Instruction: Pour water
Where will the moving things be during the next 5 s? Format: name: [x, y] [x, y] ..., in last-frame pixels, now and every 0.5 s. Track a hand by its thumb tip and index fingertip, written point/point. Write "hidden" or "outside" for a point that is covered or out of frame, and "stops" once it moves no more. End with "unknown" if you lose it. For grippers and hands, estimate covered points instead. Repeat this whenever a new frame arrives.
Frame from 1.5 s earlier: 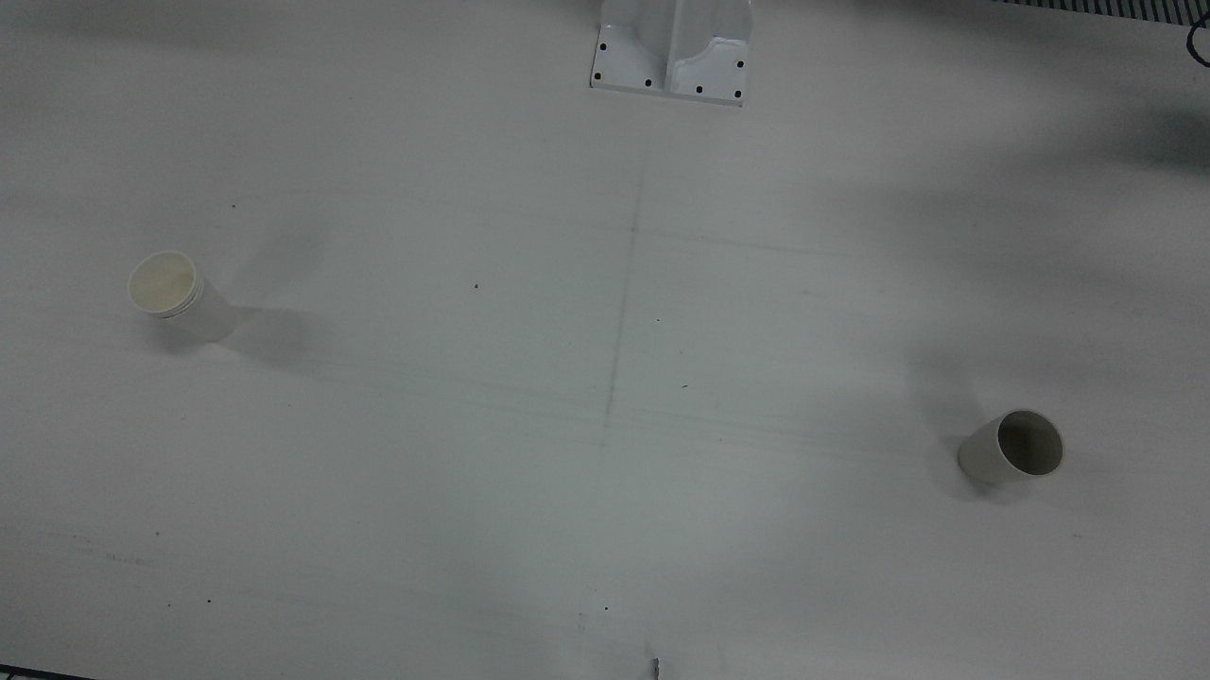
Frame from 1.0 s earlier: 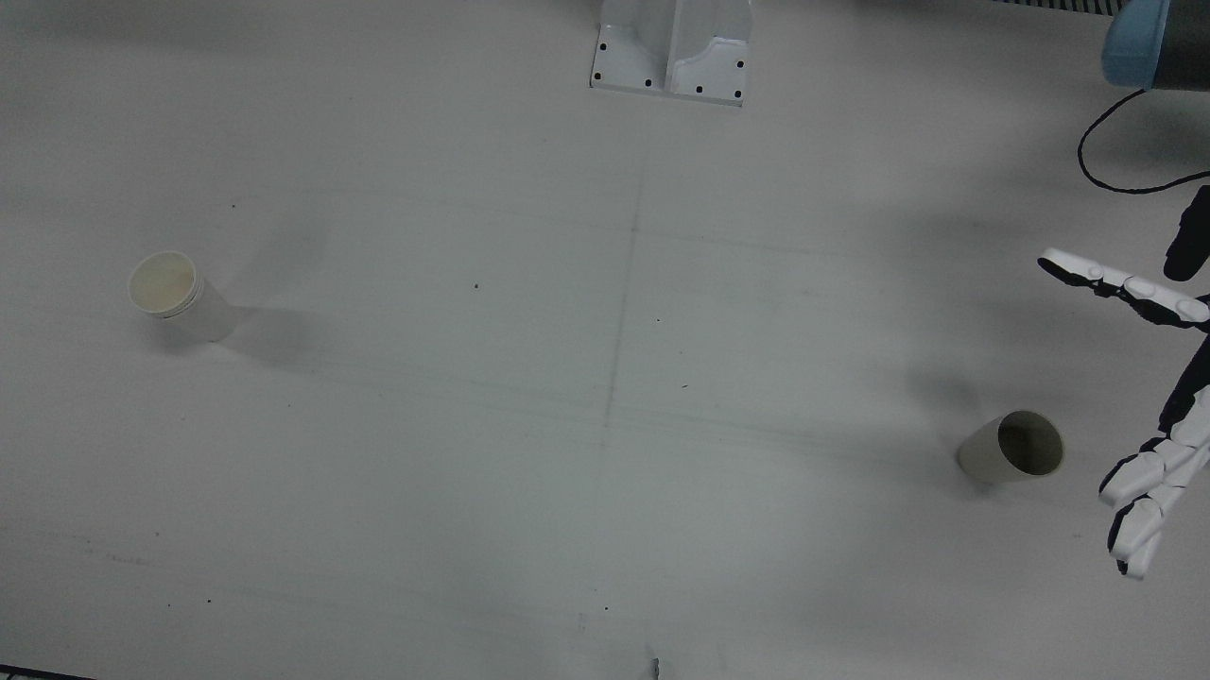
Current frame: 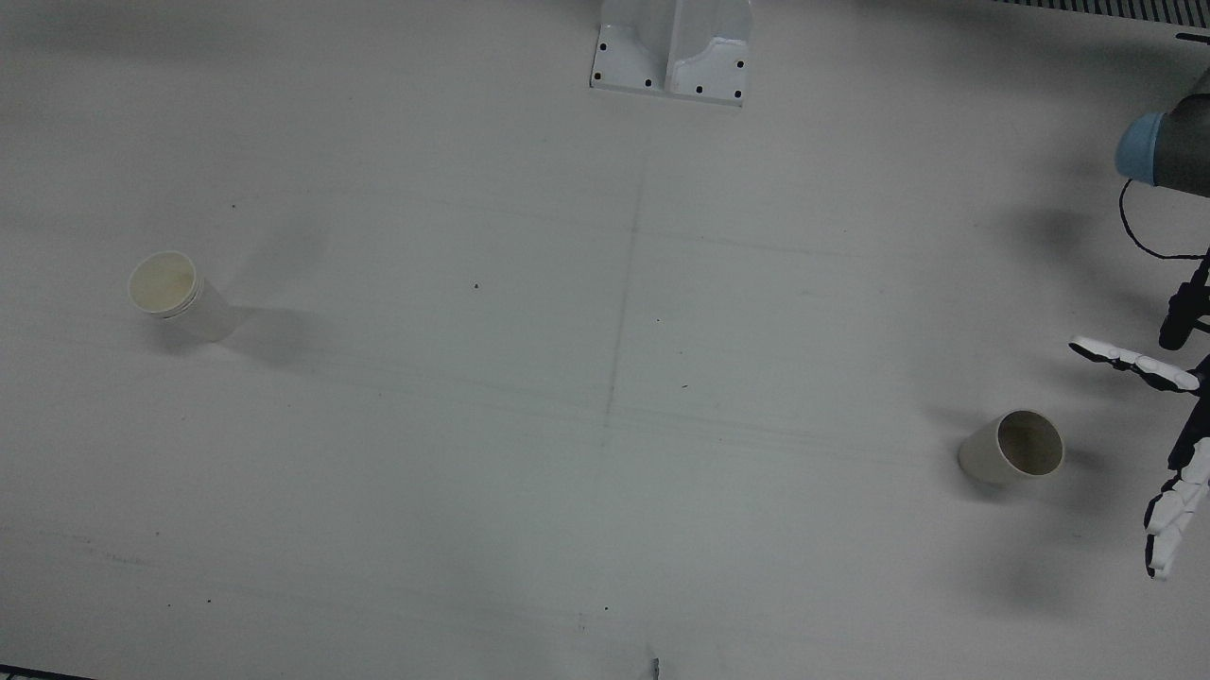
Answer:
grey-beige cup: [1010, 448] [1010, 448] [1009, 448] [1007, 447] [1005, 446] [1004, 446] [1004, 445] [1004, 444] [1007, 442] [1015, 438] [1024, 397]
right robot hand: [1072, 344]/[1149, 527] [1054, 353]/[1119, 520] [1036, 361]/[1088, 514] [1015, 367]/[1055, 520] [994, 373]/[1023, 525] [977, 378]/[997, 524] [977, 379]/[989, 502] [976, 379]/[982, 480] [974, 388]/[978, 465] [968, 411]/[979, 459] [973, 370]/[984, 417]

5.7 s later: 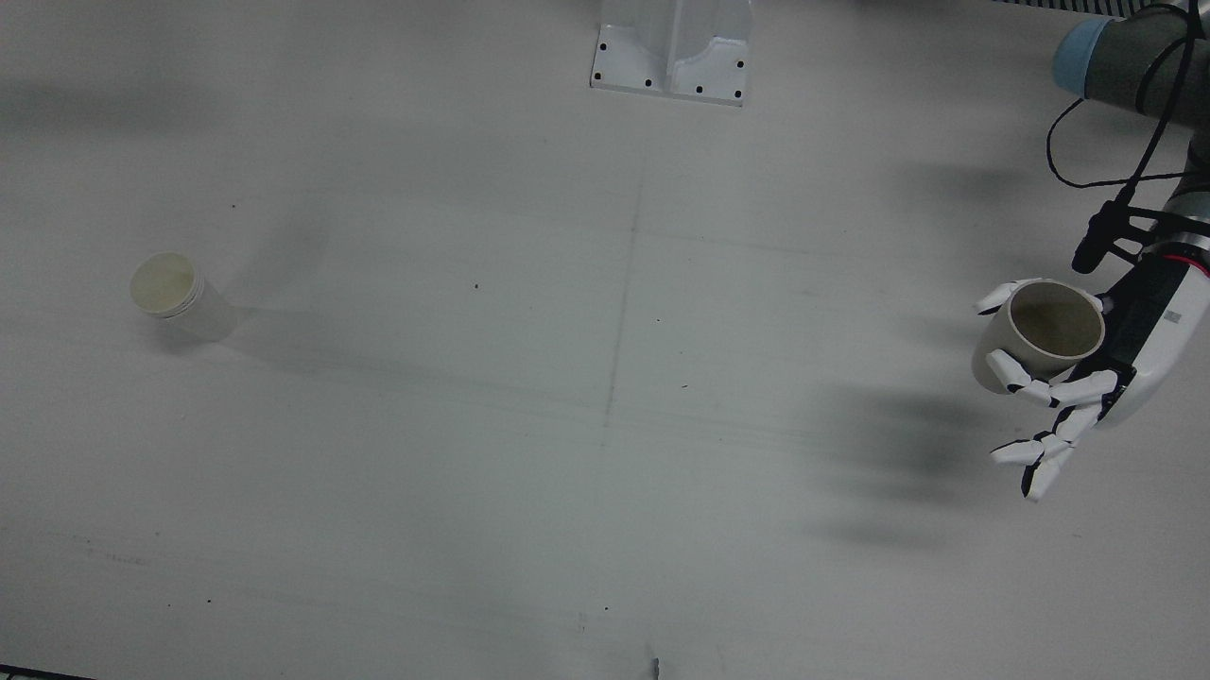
grey-beige cup: [1038, 334] [1044, 323] [1050, 314] [1054, 315] [1058, 315] [1063, 315] [1064, 321] [1063, 327] stops
left robot hand: outside outside outside outside [195, 222]/[68, 335] [204, 226]/[88, 328] [215, 241]/[106, 339] [228, 259]/[124, 356] [240, 277]/[142, 372] [243, 286]/[165, 367] [241, 291]/[190, 350]
right robot hand: [979, 308]/[991, 355] [983, 296]/[996, 344] [987, 285]/[1001, 334] [991, 286]/[1005, 335] [995, 287]/[1009, 336] [1001, 289]/[1014, 338] [1002, 294]/[1015, 343] [1002, 301]/[1015, 350] stops

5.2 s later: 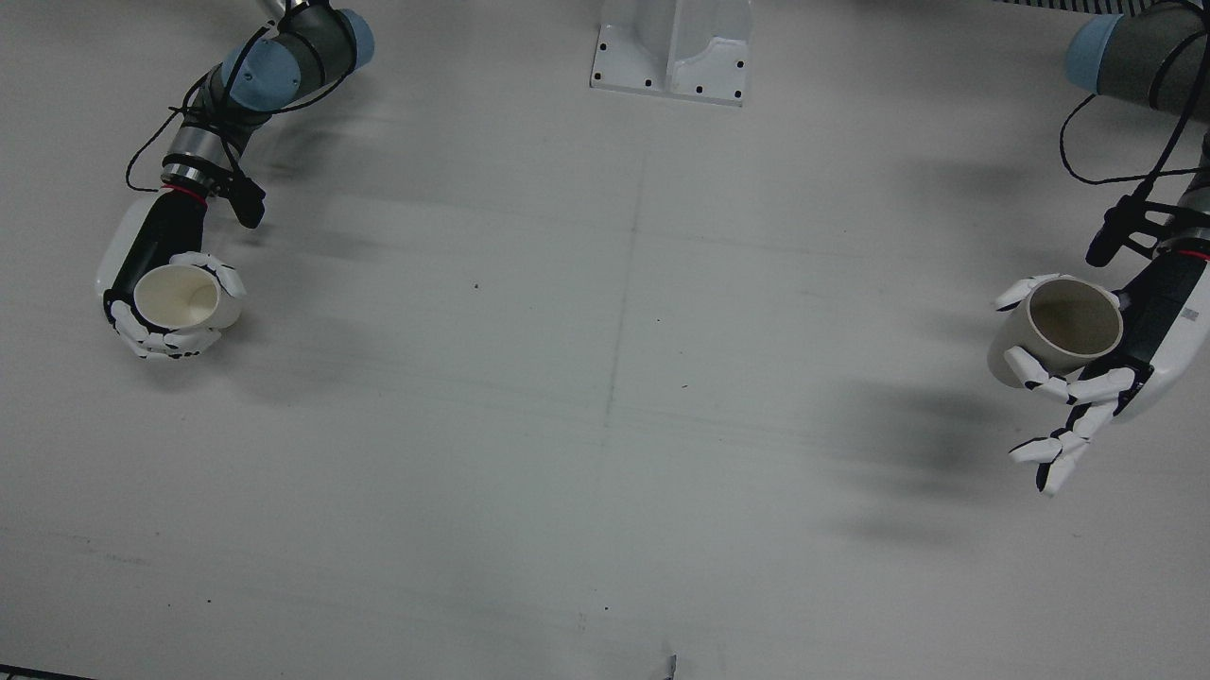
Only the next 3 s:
white paper cup: [185, 300] [144, 280] [105, 241] [68, 187] [38, 144] hidden hidden
grey-beige cup: [1055, 332] [999, 302] [924, 275] [835, 252] [749, 224] [678, 178] [611, 134]
left robot hand: [240, 293]/[202, 342] [212, 270]/[157, 323] [184, 231]/[115, 287] [155, 178]/[74, 237] [132, 136]/[42, 196] outside outside
right robot hand: [996, 304]/[1008, 351] [941, 272]/[945, 318] [877, 245]/[868, 292] [808, 220]/[780, 270] [740, 192]/[696, 244] [674, 148]/[628, 193] [611, 106]/[563, 145]

